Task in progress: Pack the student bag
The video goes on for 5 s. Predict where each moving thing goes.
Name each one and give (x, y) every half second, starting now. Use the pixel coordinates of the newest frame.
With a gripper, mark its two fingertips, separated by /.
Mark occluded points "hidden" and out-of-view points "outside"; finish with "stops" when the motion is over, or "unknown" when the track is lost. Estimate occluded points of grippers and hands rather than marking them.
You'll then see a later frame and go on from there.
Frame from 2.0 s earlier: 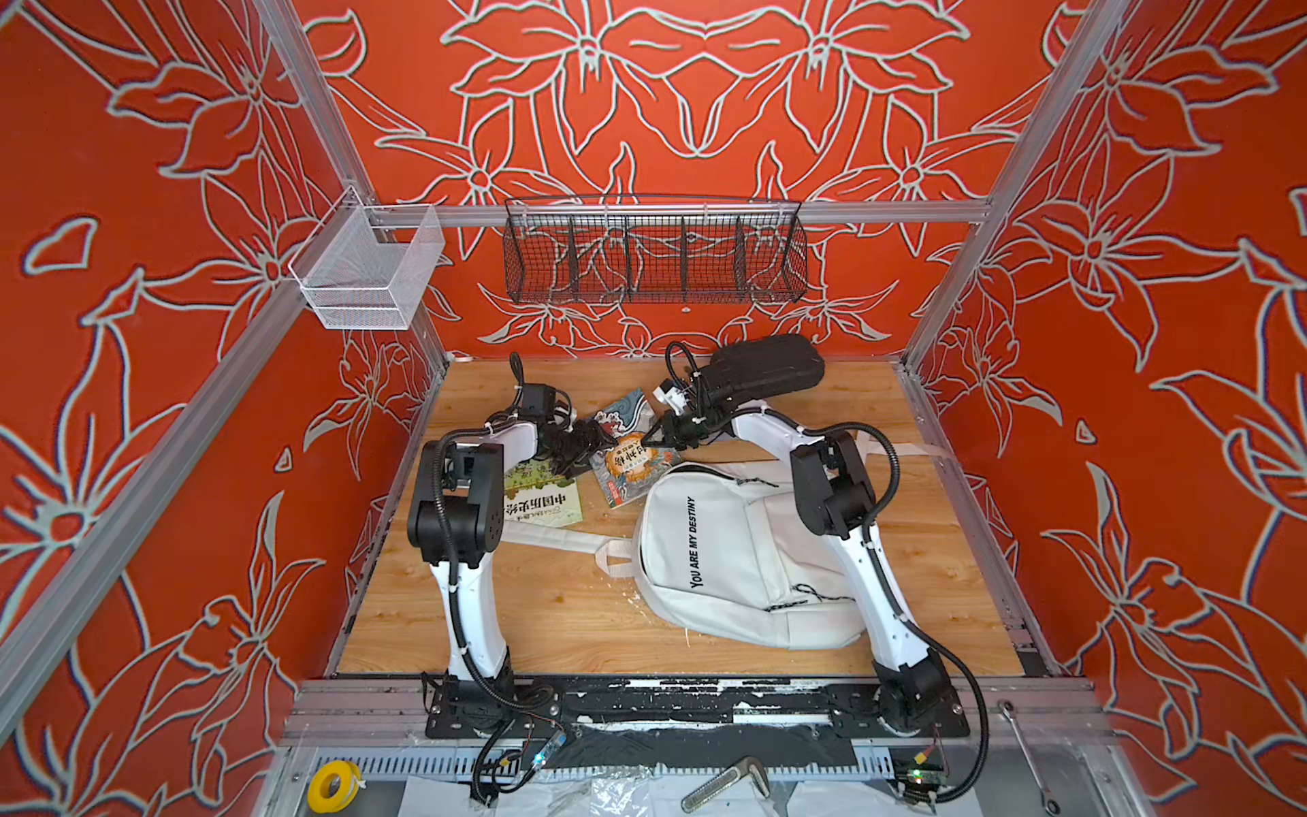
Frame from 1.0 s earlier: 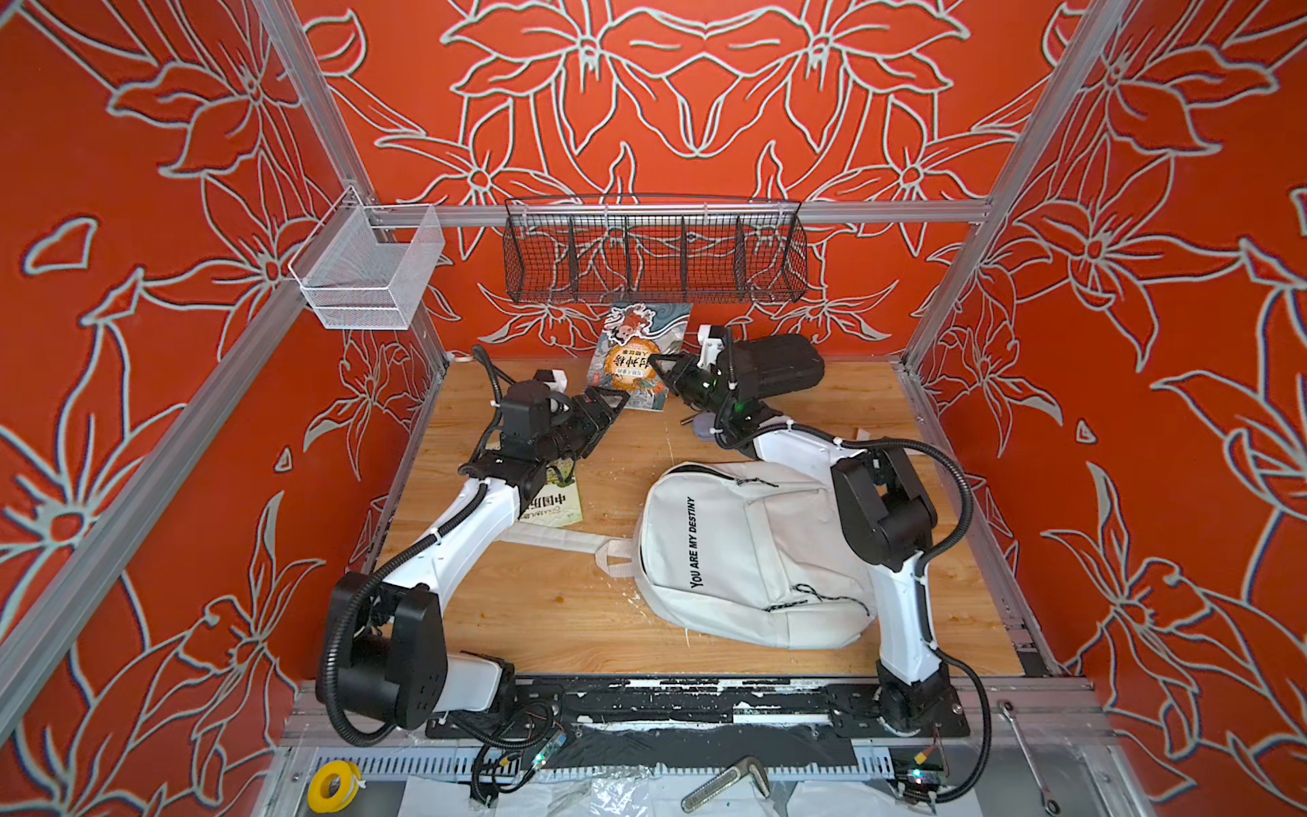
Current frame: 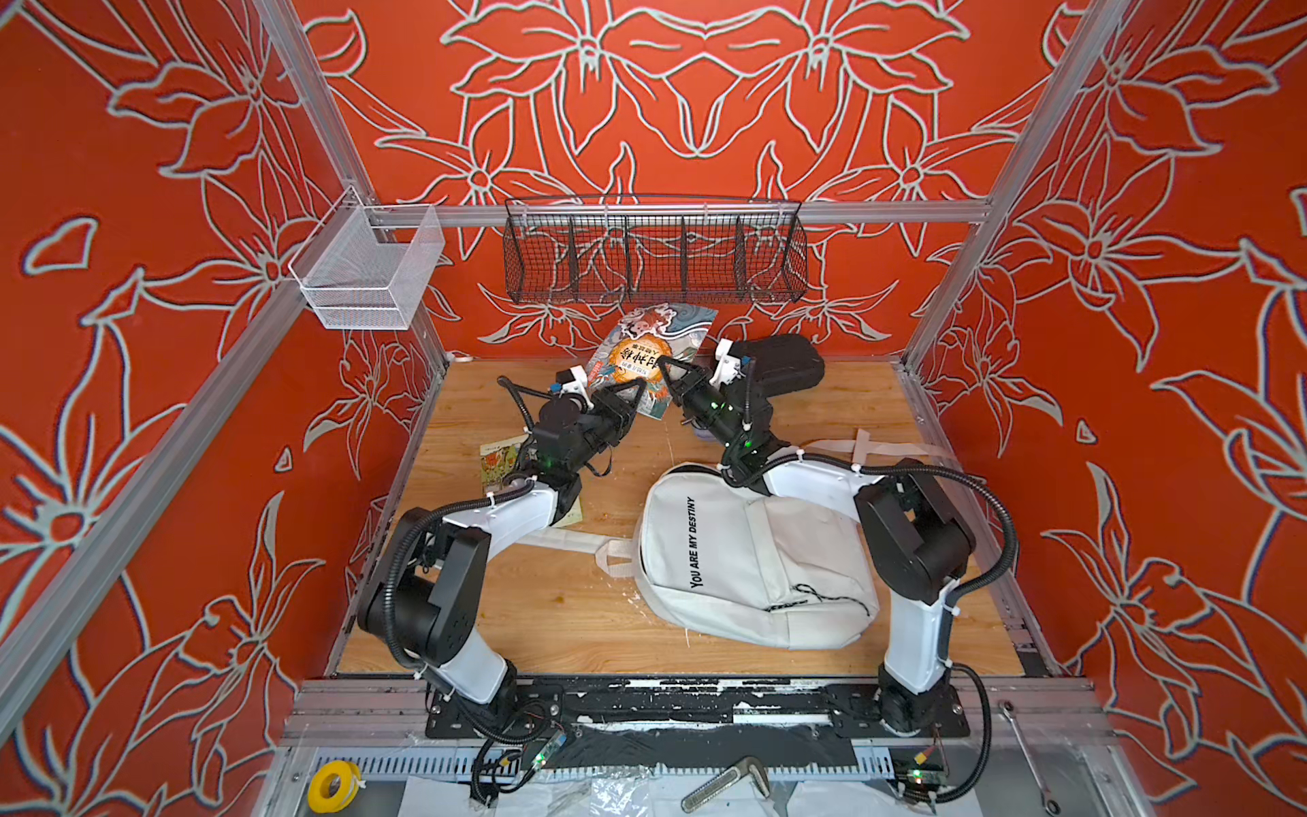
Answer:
colourful book with orange circle: (645, 357) (647, 366) (599, 370) (554, 375) (566, 392) (586, 411) (621, 449) (645, 493) (678, 523) (672, 523) (668, 531)
white backpack: (754, 556) (754, 556) (754, 556) (754, 555) (760, 554) (758, 554) (756, 554) (745, 546) (722, 539) (710, 537) (709, 539)
robot's left gripper: (641, 391)/(645, 382) (646, 387)/(646, 386) (584, 376)/(585, 375) (548, 398)/(549, 397) (556, 416)/(557, 416) (572, 431)/(573, 431) (598, 467)/(599, 467) (623, 509)/(623, 509) (664, 529)/(664, 529) (651, 513)/(683, 513) (570, 476)/(610, 469)
robot's right gripper: (658, 361)/(658, 361) (658, 371)/(661, 379) (665, 437)/(686, 435) (633, 516)/(661, 507) (662, 510)/(676, 504) (678, 502)/(678, 502) (701, 480)/(702, 479) (707, 460)/(708, 460) (699, 448)/(699, 448) (702, 447)/(703, 447) (709, 458)/(712, 457)

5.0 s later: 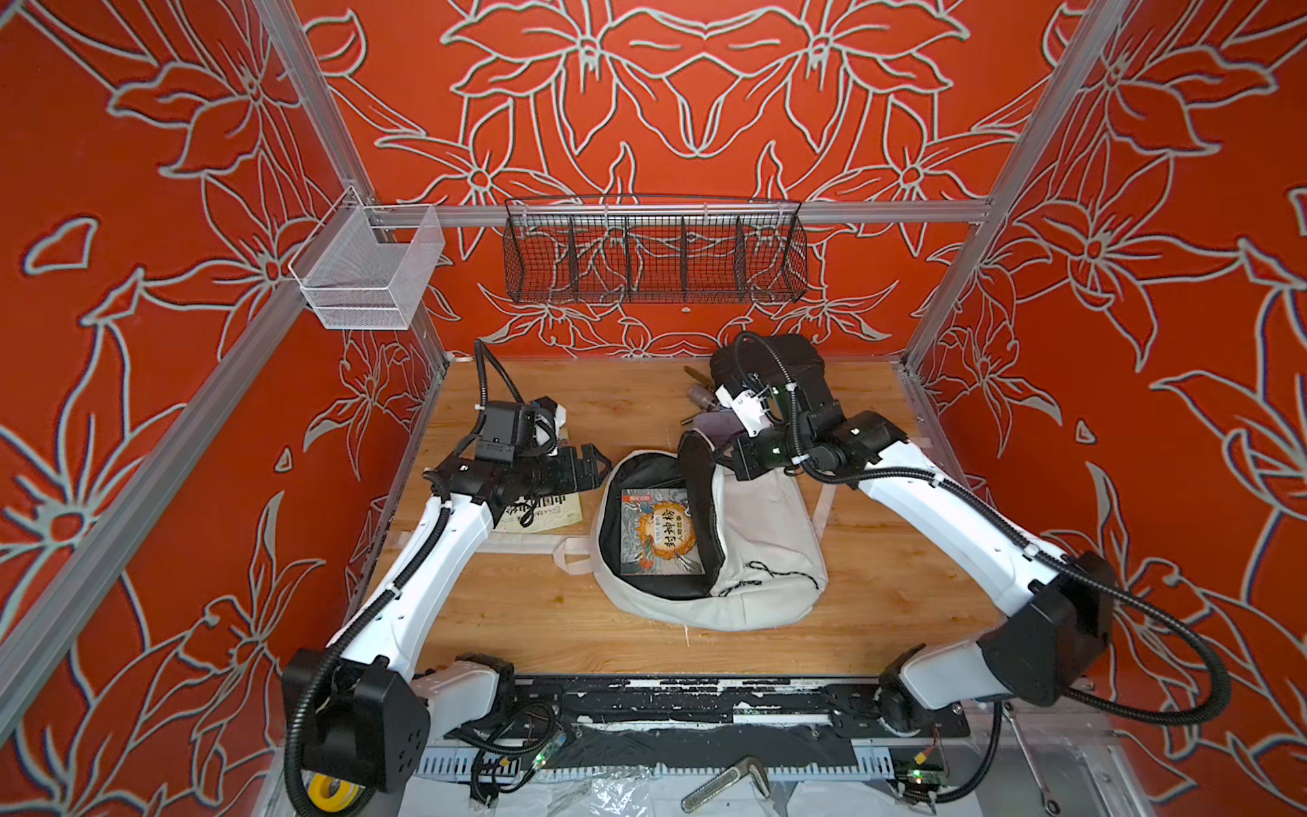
green and cream picture book: (531, 480) (531, 480) (531, 480) (531, 480) (525, 480) (523, 476) (546, 388) (589, 360) (613, 343) (617, 355) (616, 353)
robot's left gripper: (570, 473)/(611, 467) (511, 493)/(549, 466) (486, 494)/(518, 460) (490, 497)/(522, 465) (494, 497)/(524, 466) (500, 491)/(527, 461) (504, 429)/(532, 399) (549, 435)/(566, 401) (573, 417)/(581, 386) (587, 399)/(591, 380) (591, 393)/(594, 381)
robot's right gripper: (712, 458)/(713, 457) (649, 442)/(669, 429) (564, 447)/(583, 438) (557, 476)/(578, 472) (546, 477)/(565, 477) (547, 483)/(549, 483) (555, 405)/(555, 405) (594, 375)/(595, 375) (615, 350)/(615, 350) (620, 367)/(620, 367) (621, 365)/(621, 365)

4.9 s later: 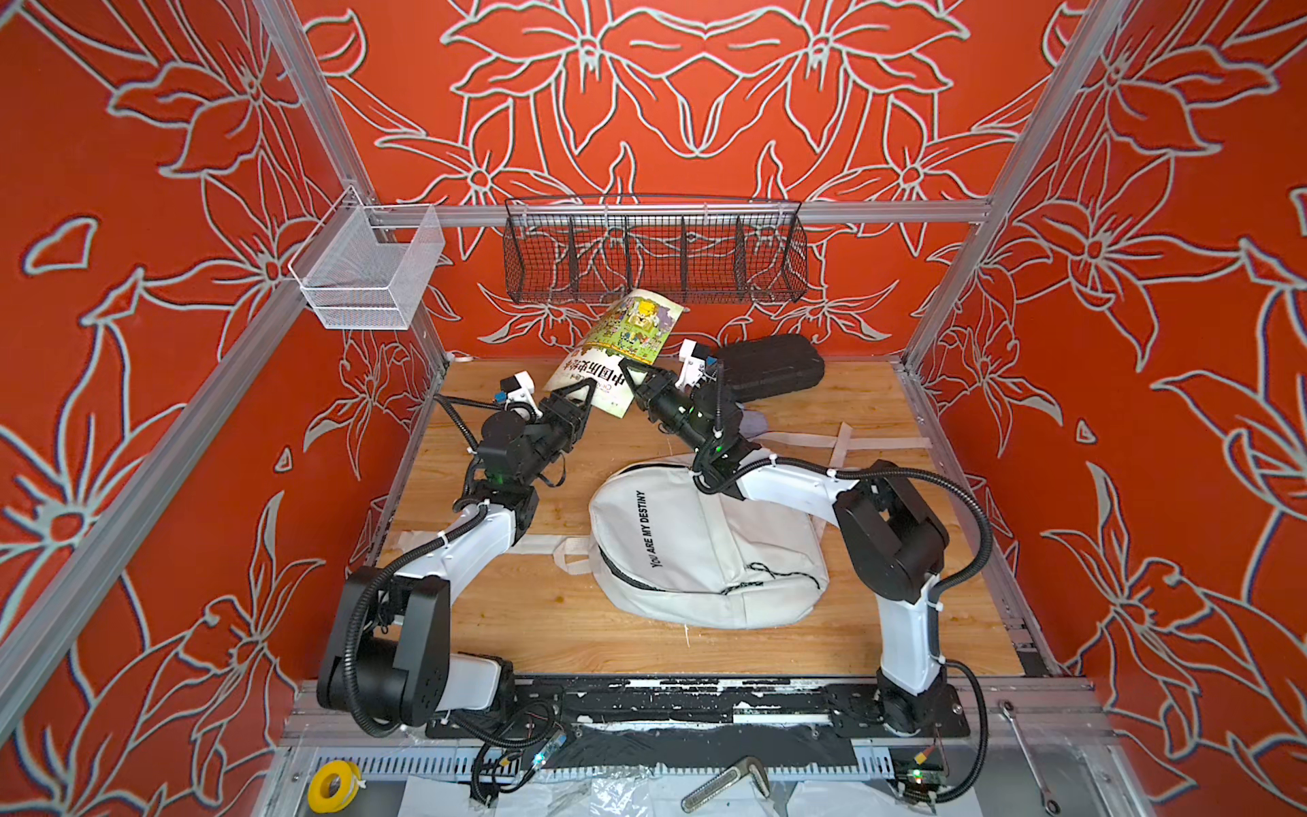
green and cream picture book: (617, 353) (609, 355) (578, 360) (533, 365) (526, 380) (529, 386) (537, 391) (569, 417) (613, 472) (651, 491) (656, 500)
robot's left gripper: (591, 394)/(594, 382) (593, 383)/(593, 382) (579, 387)/(579, 386) (516, 381)/(516, 381) (515, 403)/(515, 403) (515, 408)/(516, 408) (521, 409)/(521, 409) (552, 440)/(552, 440) (581, 474)/(581, 474) (621, 489)/(621, 488) (646, 502)/(656, 499)
robot's right gripper: (621, 365)/(621, 365) (622, 369)/(622, 369) (608, 397)/(620, 403) (596, 499)/(615, 488) (599, 542)/(616, 524) (608, 556)/(617, 547) (630, 543)/(630, 543) (679, 477)/(679, 477) (698, 454)/(698, 454) (686, 458)/(686, 458) (658, 462)/(658, 462)

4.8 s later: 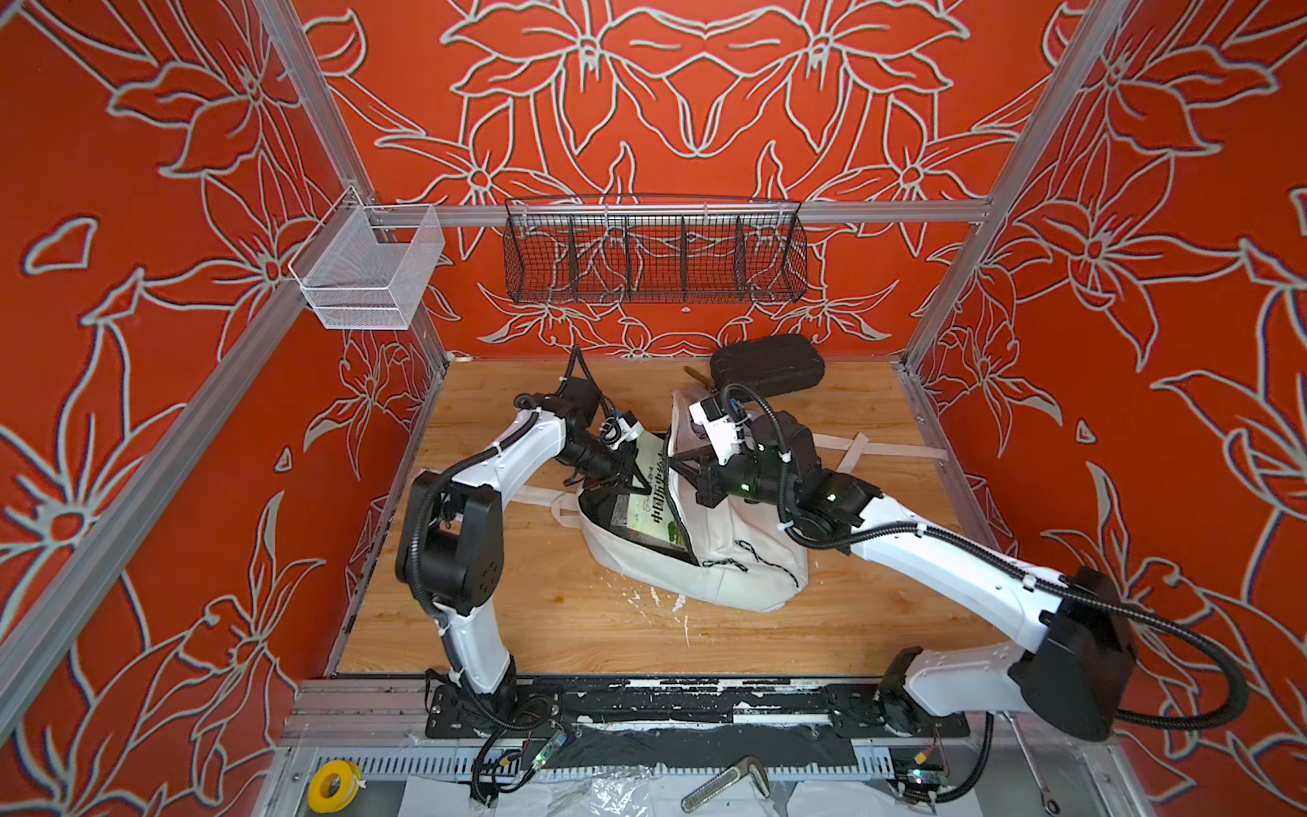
robot's left gripper: (648, 492)/(649, 492) (617, 481)/(643, 483) (574, 469)/(608, 470) (640, 445)/(664, 458) (656, 430)/(675, 446) (660, 426)/(677, 441) (657, 430)/(673, 443) (655, 424)/(671, 439) (656, 424)/(671, 438) (654, 425)/(669, 440) (669, 446)/(677, 462)
robot's right gripper: (668, 464)/(668, 464) (650, 467)/(660, 460) (680, 459)/(700, 440) (717, 447)/(738, 438) (711, 459)/(726, 454) (713, 453)/(724, 449) (714, 442)/(714, 442) (708, 449)/(719, 440) (719, 455)/(724, 449) (719, 453)/(719, 453) (706, 436)/(706, 436)

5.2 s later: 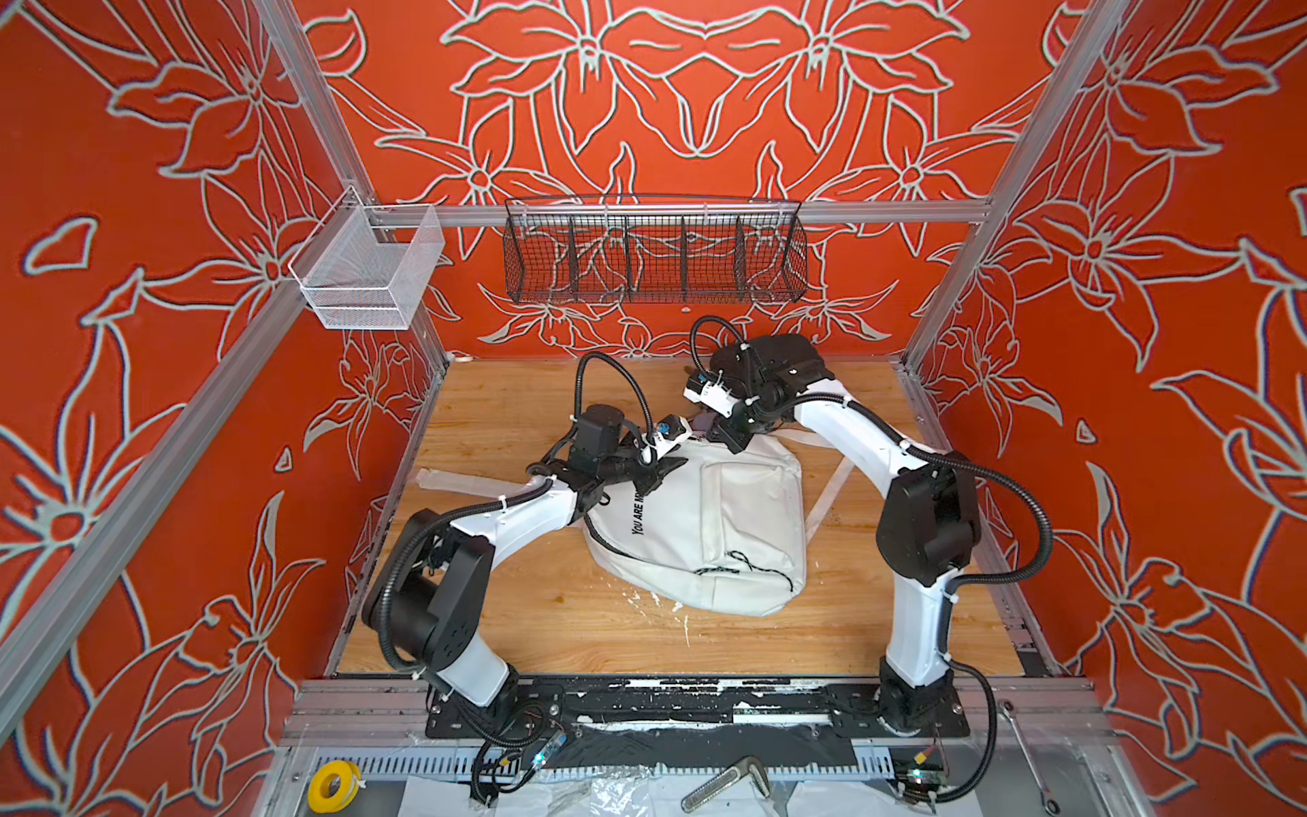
white backpack: (696, 525) (698, 534) (698, 538) (698, 541) (694, 540) (692, 541) (697, 539) (703, 537) (723, 537) (716, 537) (711, 537)
robot's left gripper: (681, 448)/(686, 460) (699, 440)/(705, 454) (707, 431)/(713, 442) (712, 443)/(713, 443) (707, 436)/(708, 437) (710, 435)/(710, 436) (711, 433)/(712, 434) (669, 426)/(670, 426) (632, 430)/(633, 430) (678, 410)/(678, 410) (688, 402)/(689, 402)
robot's right gripper: (706, 439)/(706, 439) (708, 441)/(708, 441) (707, 440)/(707, 440) (715, 446)/(723, 432) (725, 482)/(733, 465) (716, 459)/(726, 441) (715, 452)/(715, 452) (739, 451)/(739, 451) (766, 455)/(767, 455) (718, 414)/(727, 394) (688, 437)/(693, 416)

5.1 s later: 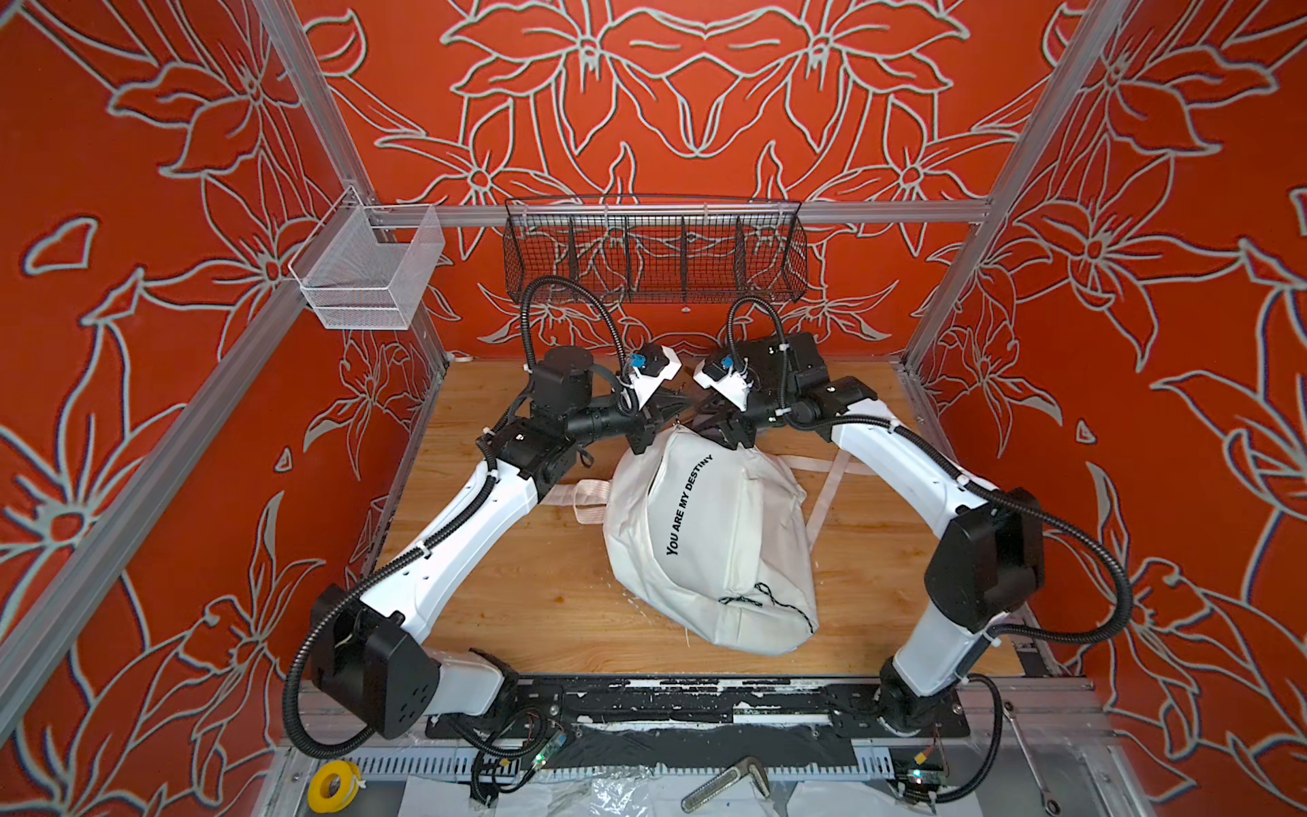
white backpack: (711, 537) (708, 532) (704, 528) (703, 525) (707, 520) (711, 508) (717, 499) (715, 504) (711, 507) (709, 502) (662, 433)
robot's left gripper: (689, 399)/(689, 400) (689, 393)/(690, 393) (695, 395)/(696, 396) (693, 397)/(693, 398) (690, 398)/(691, 399) (667, 411)/(667, 412) (654, 421)/(655, 422) (673, 402)/(673, 402) (687, 394)/(688, 395) (700, 389)/(700, 390) (679, 375)/(680, 376)
robot's right gripper: (689, 435)/(694, 414) (699, 431)/(705, 400) (686, 425)/(690, 412) (682, 432)/(688, 405) (686, 419)/(686, 418) (693, 401)/(693, 400) (713, 389)/(713, 389) (694, 413)/(702, 388) (683, 399)/(680, 364) (673, 405)/(668, 387) (678, 329)/(679, 328)

